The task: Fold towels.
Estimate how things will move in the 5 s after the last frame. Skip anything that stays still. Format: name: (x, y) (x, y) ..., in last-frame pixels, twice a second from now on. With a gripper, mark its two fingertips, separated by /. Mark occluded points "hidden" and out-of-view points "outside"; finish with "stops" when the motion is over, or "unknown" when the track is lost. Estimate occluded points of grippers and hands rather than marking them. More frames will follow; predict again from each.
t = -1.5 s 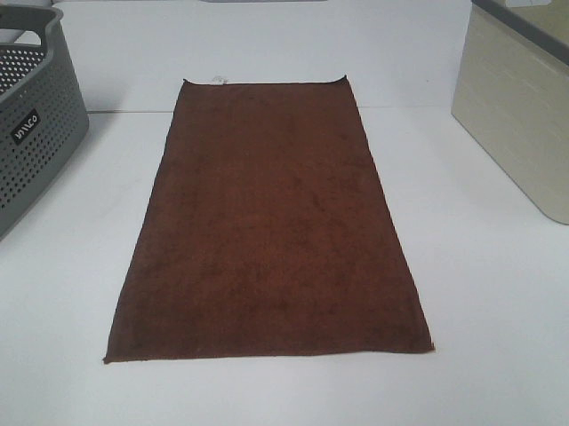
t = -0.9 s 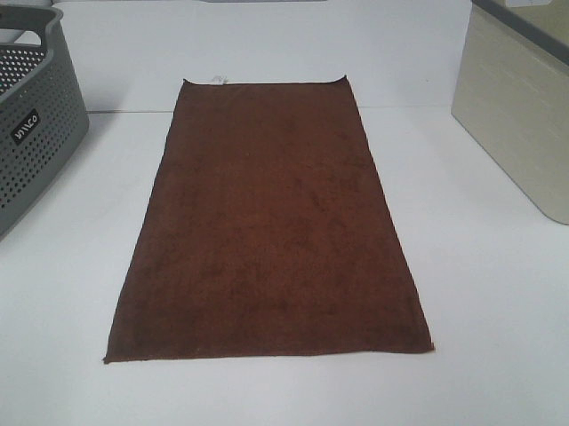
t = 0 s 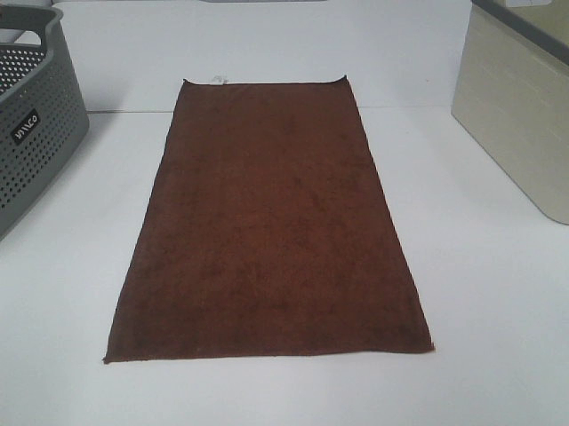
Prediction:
left gripper: outside outside outside outside outside outside outside outside (139, 275)/(92, 307) (147, 278)/(113, 303) (160, 284)/(148, 295)
right gripper: outside outside outside outside outside outside outside outside (418, 273)/(470, 296) (408, 280)/(446, 298) (392, 291)/(406, 301)

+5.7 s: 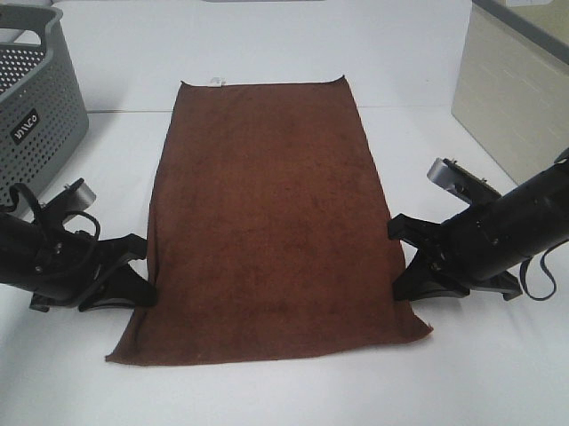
brown towel: (269, 233) (266, 260) (266, 293) (264, 264) (263, 212) (259, 182) (259, 169) stops
left gripper: (156, 294)/(154, 300) (130, 320)/(127, 327) (110, 393)/(106, 402) (127, 312)/(124, 319) (150, 196)/(146, 202) (159, 128)/(155, 132) (168, 105)/(163, 109) (182, 104)/(160, 113) (193, 97)/(152, 110) (196, 103)/(151, 117) (193, 122)/(147, 138)
right gripper: (393, 289)/(397, 296) (415, 339)/(419, 347) (440, 414)/(445, 423) (418, 315)/(422, 323) (388, 189)/(392, 195) (367, 127)/(370, 132) (354, 102)/(357, 106) (347, 105)/(364, 112) (336, 100)/(376, 113) (331, 99)/(382, 116) (333, 118)/(385, 136)

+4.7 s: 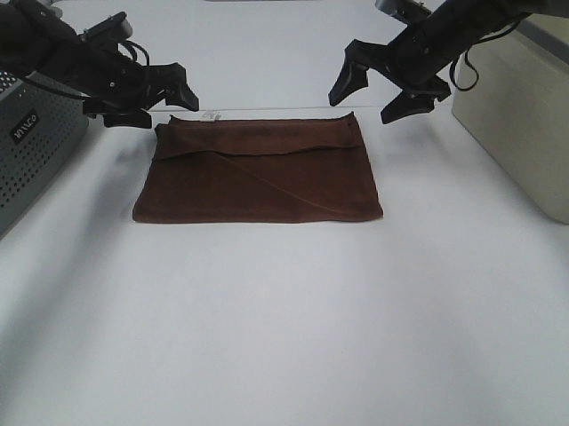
brown towel: (260, 173) (260, 173) (260, 173) (260, 173) (260, 174) (259, 178) (258, 214) (253, 254) (254, 216) (255, 205) (256, 209)
left gripper: (196, 108)/(151, 123) (190, 134)/(143, 151) (184, 160)/(135, 178) (178, 184)/(127, 203) (168, 190)/(140, 202) (157, 200)/(152, 203) (137, 239)/(131, 243) (112, 279)/(105, 283) (126, 203)/(121, 207) (147, 180)/(132, 185) (168, 175)/(111, 190)
right gripper: (332, 103)/(383, 120) (334, 131)/(386, 150) (336, 159)/(389, 180) (338, 185)/(392, 209) (350, 191)/(379, 205) (363, 200)/(368, 204) (387, 242)/(392, 246) (400, 293)/(406, 298) (389, 208)/(394, 214) (374, 181)/(387, 188) (358, 181)/(409, 197)

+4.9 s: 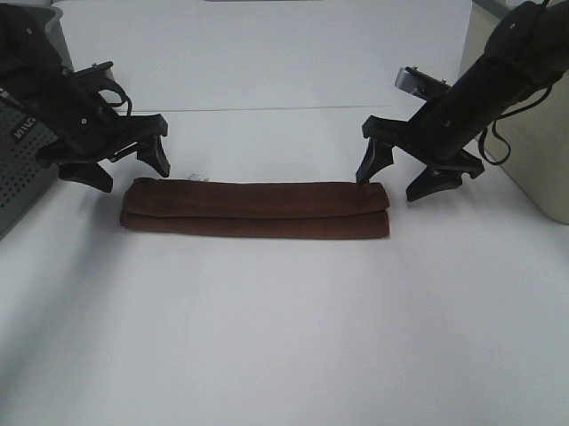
brown towel: (256, 209) (256, 209) (256, 209) (256, 209) (252, 209) (217, 199) (235, 188) (255, 197) (267, 202) stops
left gripper: (167, 174)/(110, 189) (170, 182)/(118, 197) (172, 191)/(125, 204) (170, 194)/(128, 206) (156, 194)/(149, 197) (125, 146)/(119, 149) (209, 114)/(202, 117) (292, 115)/(263, 133) (309, 90)/(267, 116) (241, 52)/(198, 72) (200, 60)/(152, 73)
right gripper: (358, 182)/(409, 198) (358, 177)/(411, 193) (358, 171)/(413, 188) (358, 171)/(413, 187) (358, 170)/(413, 187) (358, 166)/(412, 183) (362, 134)/(418, 153) (361, 138)/(418, 159) (323, 130)/(377, 159) (270, 119)/(320, 155) (297, 137)/(352, 161)

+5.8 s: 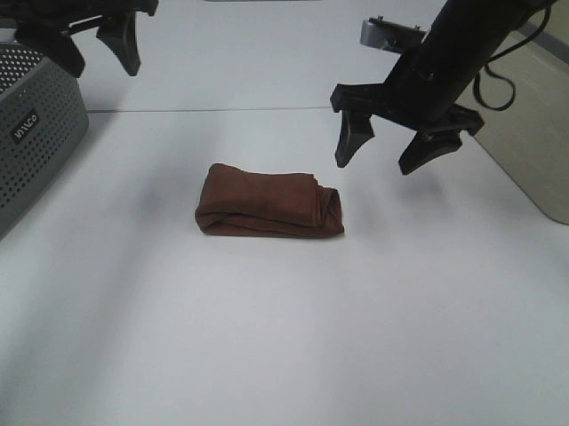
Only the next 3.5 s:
left gripper: (135, 74)/(79, 74) (52, 38)/(0, 34) outside outside outside outside outside outside
right gripper: (340, 165)/(404, 171) (420, 148)/(495, 146) (532, 209)/(567, 209) outside outside outside outside outside

